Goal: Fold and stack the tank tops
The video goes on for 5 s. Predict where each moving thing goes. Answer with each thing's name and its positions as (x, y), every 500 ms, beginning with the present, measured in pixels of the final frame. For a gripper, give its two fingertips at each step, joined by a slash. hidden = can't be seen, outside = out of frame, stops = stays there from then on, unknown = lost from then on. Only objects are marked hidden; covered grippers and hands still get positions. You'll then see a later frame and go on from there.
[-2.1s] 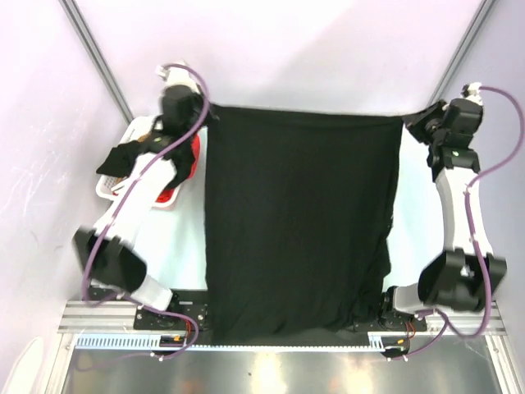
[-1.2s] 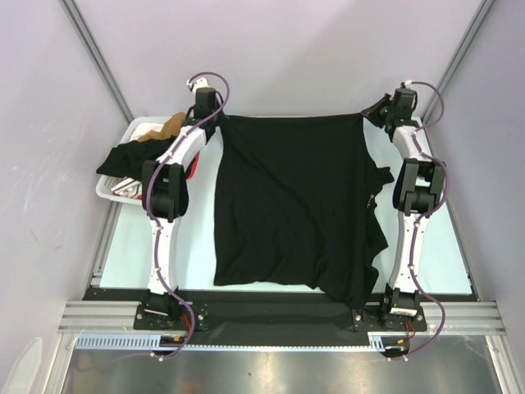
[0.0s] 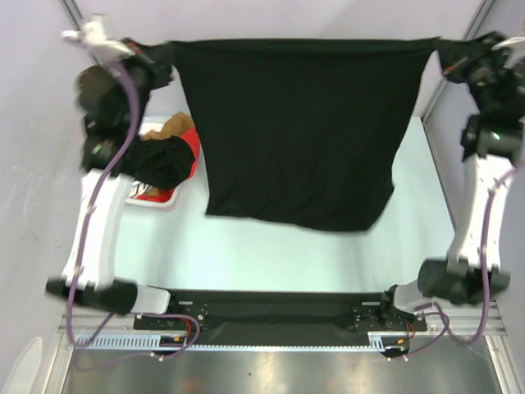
black tank top: (299, 125) (272, 157) (291, 202) (293, 203) (292, 196) (290, 187) (291, 198) stops
robot's left gripper: (168, 43)/(168, 43) (26, 140)/(26, 140) (108, 77)/(108, 77) (209, 128)/(209, 128) (224, 98)/(224, 98) (222, 109)/(222, 109) (216, 133)/(216, 133) (214, 138)/(214, 138) (215, 155)/(215, 155) stops
robot's right gripper: (440, 40)/(440, 40) (480, 92)/(480, 92) (469, 67)/(469, 67) (375, 132)/(375, 132) (369, 110)/(369, 110) (363, 120)/(363, 120) (361, 143)/(361, 143) (353, 166)/(353, 166) (356, 168)/(356, 168) (359, 173)/(359, 173) (361, 176)/(361, 176)

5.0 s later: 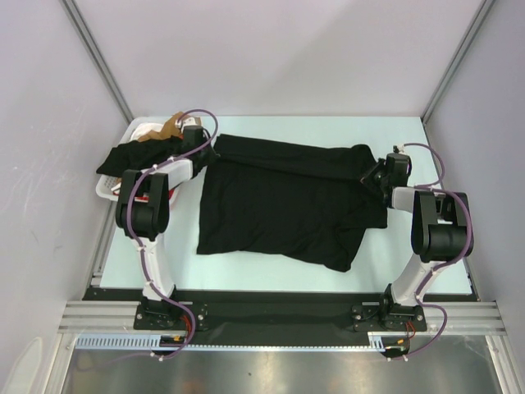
robot's left gripper: (214, 155)/(214, 155) (210, 162)/(215, 159) (203, 162)/(220, 154) (218, 172)/(239, 166) (212, 209)/(234, 204) (207, 223)/(229, 218) (201, 226)/(223, 220) (204, 232)/(225, 224) (202, 226)/(222, 218) (217, 224)/(237, 219) (273, 228)/(272, 236)
robot's right gripper: (361, 177)/(361, 177) (361, 180)/(363, 181) (362, 174)/(373, 184) (359, 185)/(376, 199) (364, 209)/(377, 219) (349, 218)/(366, 228) (368, 226)/(371, 228) (405, 236)/(405, 236) (377, 219)/(387, 228) (366, 203)/(379, 211) (363, 199)/(376, 207)

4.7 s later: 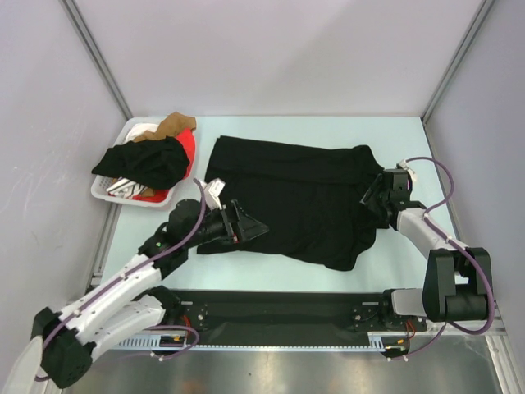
robot's left gripper: (250, 228)/(266, 227) (269, 230)/(268, 237) (276, 230)/(295, 237) (226, 204)/(251, 202) (204, 207)/(229, 202) (200, 210)/(225, 204) (195, 218)/(220, 210) (194, 223)/(217, 214) (195, 218)/(220, 210) (281, 213)/(307, 220) (343, 229)/(366, 245)
robot's right gripper: (364, 199)/(377, 207) (364, 199)/(377, 207) (369, 200)/(382, 208) (369, 198)/(380, 204) (360, 191)/(371, 196) (362, 191)/(368, 193) (376, 191)/(376, 191) (417, 205)/(419, 207) (384, 180)/(398, 191) (395, 178)/(396, 179) (410, 167)/(416, 172)

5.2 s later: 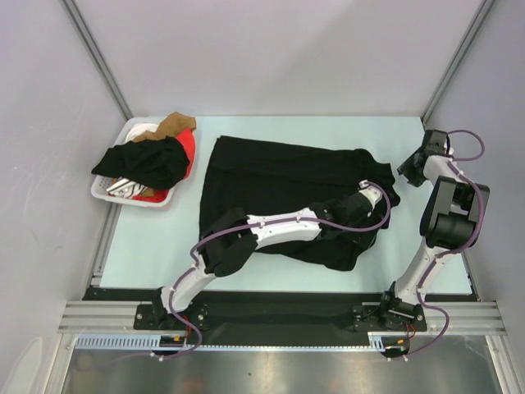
robot's left gripper: (348, 225)/(371, 239) (355, 228)/(362, 233) (358, 232)/(361, 234) (359, 232)/(369, 239) (315, 218)/(334, 227) (266, 211)/(287, 213) (241, 207)/(262, 207) (229, 211)/(250, 209) (207, 218)/(231, 213) (189, 236)/(211, 225) (188, 245)/(209, 231)
robot's right gripper: (402, 174)/(409, 181) (387, 168)/(396, 176) (391, 169)/(391, 169) (396, 155)/(406, 163) (378, 188)/(391, 198) (356, 209)/(370, 218) (361, 218)/(369, 222) (400, 229)/(400, 229) (413, 246)/(417, 255) (387, 217)/(404, 237) (338, 245)/(357, 256)

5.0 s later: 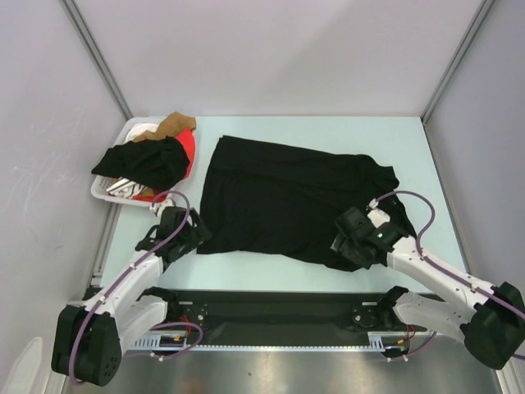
black tank top: (301, 204) (301, 204) (301, 204) (301, 204) (301, 204) (301, 205) (300, 204) (299, 200) (299, 191) (303, 189) (304, 187)
robot's left gripper: (188, 246)/(209, 232) (190, 250)/(208, 236) (192, 251)/(207, 238) (196, 252)/(204, 246) (198, 247)/(198, 247) (189, 239)/(189, 239) (184, 235)/(184, 235) (187, 221)/(187, 221) (191, 196)/(191, 196) (200, 178)/(200, 178) (202, 172)/(202, 172)
robot's right gripper: (337, 248)/(356, 259) (346, 264)/(360, 273) (354, 267)/(354, 267) (356, 265)/(356, 265) (361, 267)/(361, 267) (358, 273)/(358, 273) (361, 265)/(361, 265) (368, 250)/(368, 250) (376, 227)/(376, 227) (373, 203)/(373, 203) (369, 194)/(369, 194)

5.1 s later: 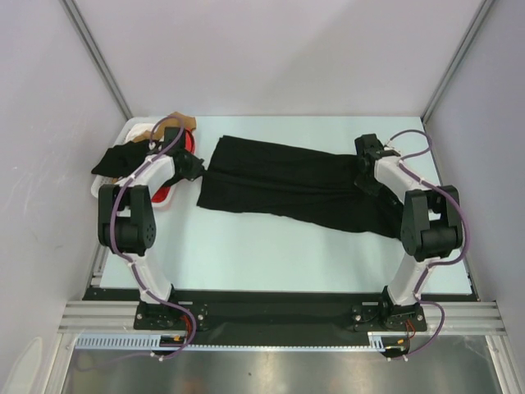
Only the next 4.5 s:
robot's left gripper: (203, 173)/(203, 173) (204, 168)/(204, 168) (202, 164)/(208, 156) (205, 160)/(220, 147) (222, 169)/(247, 161) (191, 203)/(213, 193) (200, 197)/(208, 192) (203, 193)/(203, 193) (218, 216)/(218, 216) (259, 254)/(259, 254)
robot's right gripper: (368, 192)/(368, 192) (367, 194)/(367, 194) (367, 191)/(367, 191) (367, 182)/(383, 193) (380, 207)/(397, 228) (380, 227)/(388, 246) (381, 218)/(385, 230) (387, 206)/(387, 206) (390, 185)/(390, 185) (372, 155)/(372, 155)

